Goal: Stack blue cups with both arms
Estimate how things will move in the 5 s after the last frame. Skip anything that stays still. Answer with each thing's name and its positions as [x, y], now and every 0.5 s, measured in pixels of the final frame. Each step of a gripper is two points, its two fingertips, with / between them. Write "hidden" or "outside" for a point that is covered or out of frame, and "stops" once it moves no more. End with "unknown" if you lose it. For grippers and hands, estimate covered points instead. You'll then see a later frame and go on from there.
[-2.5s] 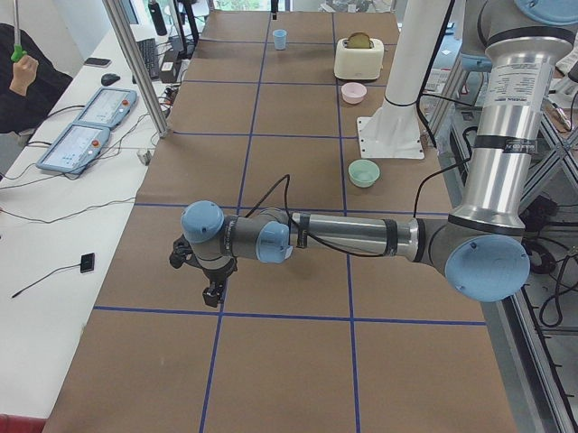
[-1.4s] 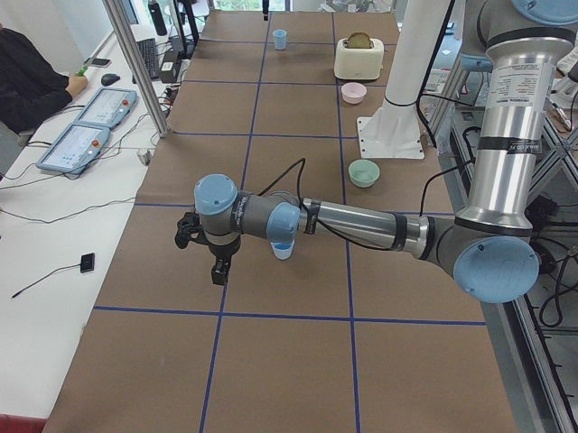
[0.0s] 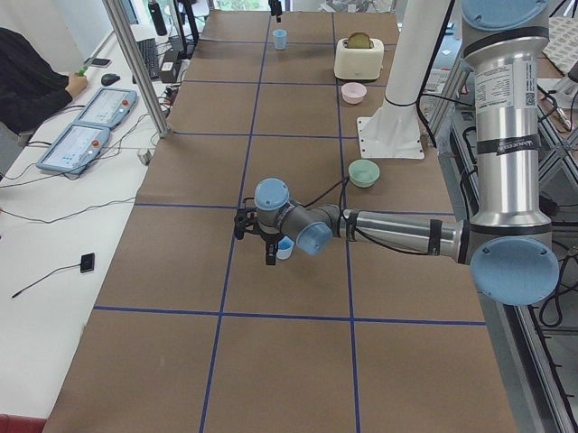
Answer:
light blue cup: [283, 245] [283, 245] [283, 245] [283, 242] [284, 226] [282, 204] [273, 165] [273, 142] [278, 128] [284, 117] [285, 119]
left gripper: [270, 265]/[272, 257] [275, 266]/[276, 256] [280, 267]/[281, 256] [284, 263]/[284, 251] [284, 244]/[284, 234] [282, 219]/[282, 210] [276, 175]/[275, 168] [277, 149]/[277, 143] [282, 135]/[285, 130] [287, 123]/[293, 118] [288, 125]/[294, 120]
right gripper: [279, 23]/[278, 20] [279, 24]/[279, 20] [279, 24]/[279, 21] [279, 26]/[279, 22] [277, 28]/[277, 24] [276, 30]/[276, 26] [276, 30]/[276, 27] stops

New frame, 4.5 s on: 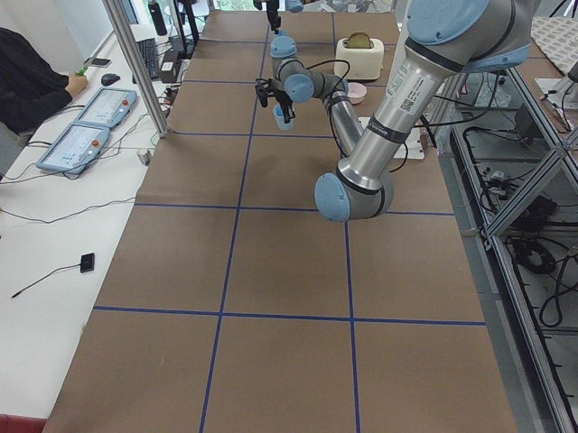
light blue cup: [284, 116] [285, 119] [286, 121] [287, 123] [288, 125] [288, 128] [288, 129] [288, 129] [288, 129] [288, 129] hidden
light blue cup: [280, 39] [277, 38] [275, 38] [272, 38] [267, 36] [263, 32] [261, 30] hidden hidden hidden [287, 101]
left gripper: [287, 123]/[293, 118] [288, 125]/[294, 120] [290, 127]/[295, 122] [291, 129]/[296, 124] [291, 130]/[296, 125] [291, 131]/[297, 126] [288, 134]/[294, 128] [281, 138]/[286, 132] [275, 142]/[278, 136] [267, 152]/[269, 147] [258, 168]/[260, 163]
right gripper: [276, 34]/[276, 31] [274, 34]/[274, 30] [271, 33]/[272, 29] [268, 33]/[269, 29] [263, 29]/[264, 27] [260, 25]/[261, 22] [261, 27]/[262, 24] [268, 40]/[268, 37] [275, 53]/[275, 49] [281, 71]/[281, 67] [285, 93]/[287, 90]

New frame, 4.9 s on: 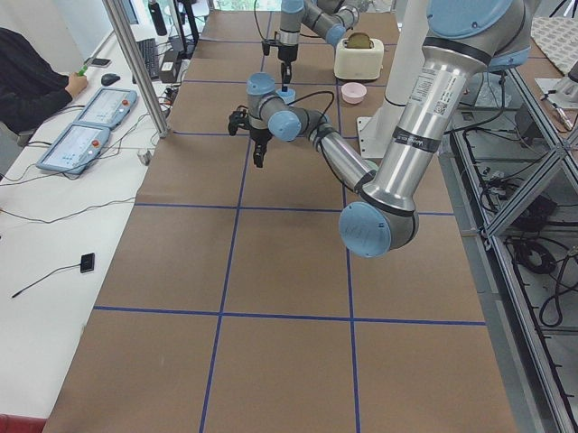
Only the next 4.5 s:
light blue cup: [286, 100] [288, 104] [289, 109] [290, 113] [289, 118] [288, 123] stops
left gripper: [258, 168]/[260, 162] [258, 170]/[260, 165] [258, 172]/[259, 167] [256, 176]/[258, 170] [250, 182]/[252, 177] [244, 188]/[246, 183] [231, 217]/[234, 211] [216, 254]/[220, 248] [210, 284]/[214, 278] [212, 305]/[216, 298]
right gripper: [284, 92]/[286, 88] [286, 96]/[288, 93] [287, 100]/[290, 97] [285, 101]/[288, 97] [273, 88]/[275, 84] [260, 75]/[262, 71] [261, 55]/[263, 52] [268, 32]/[269, 30] [271, 21]/[272, 18] outside

